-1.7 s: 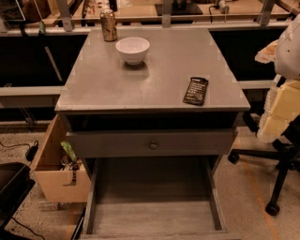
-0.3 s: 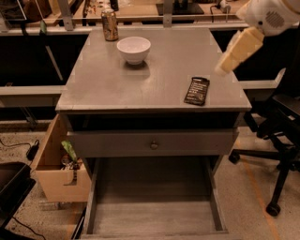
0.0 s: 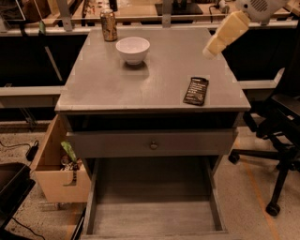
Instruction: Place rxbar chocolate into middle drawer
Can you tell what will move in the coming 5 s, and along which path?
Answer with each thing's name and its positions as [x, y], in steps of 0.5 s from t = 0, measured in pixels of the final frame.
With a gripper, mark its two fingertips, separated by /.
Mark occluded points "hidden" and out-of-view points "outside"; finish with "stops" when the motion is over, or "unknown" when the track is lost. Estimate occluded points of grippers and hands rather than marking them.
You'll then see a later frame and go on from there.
robot gripper with yellow fingers: [206, 55]/[227, 2] [205, 48]/[230, 5] [200, 47]/[231, 10] [193, 48]/[236, 19] [184, 48]/[249, 33] [179, 50]/[247, 50] [176, 53]/[244, 59] [173, 57]/[238, 65] [174, 63]/[235, 71] [177, 69]/[237, 75] [178, 77]/[239, 83]

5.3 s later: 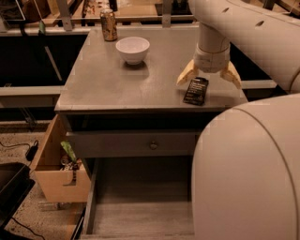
black RXBAR chocolate bar: [196, 91] [196, 91] [196, 91] [196, 91] [195, 91] [198, 87] [207, 92] [227, 123] [238, 156] [235, 165] [231, 193]
robot gripper with yellow fingers: [178, 84]/[240, 88] [173, 91]/[235, 95] [175, 93]/[227, 97] [180, 92]/[217, 95] [186, 92]/[207, 94] [188, 90]/[210, 91] [197, 97]/[222, 96] [219, 128]/[242, 125] [231, 160]/[250, 155] [229, 169]/[247, 163] [226, 198]/[243, 190]

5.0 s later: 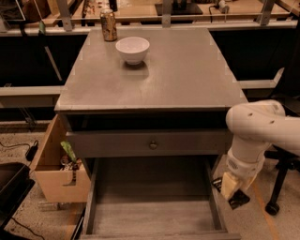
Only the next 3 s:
black RXBAR chocolate bar: [231, 193] [219, 212] [207, 215] [195, 211] [183, 206] [179, 197] [179, 197]
robot gripper with yellow fingers: [226, 198]/[243, 190] [217, 219]/[229, 208] [208, 223]/[216, 211] [198, 218]/[201, 206] [187, 214]/[187, 200] [184, 204]/[183, 191] [183, 205]/[183, 191]

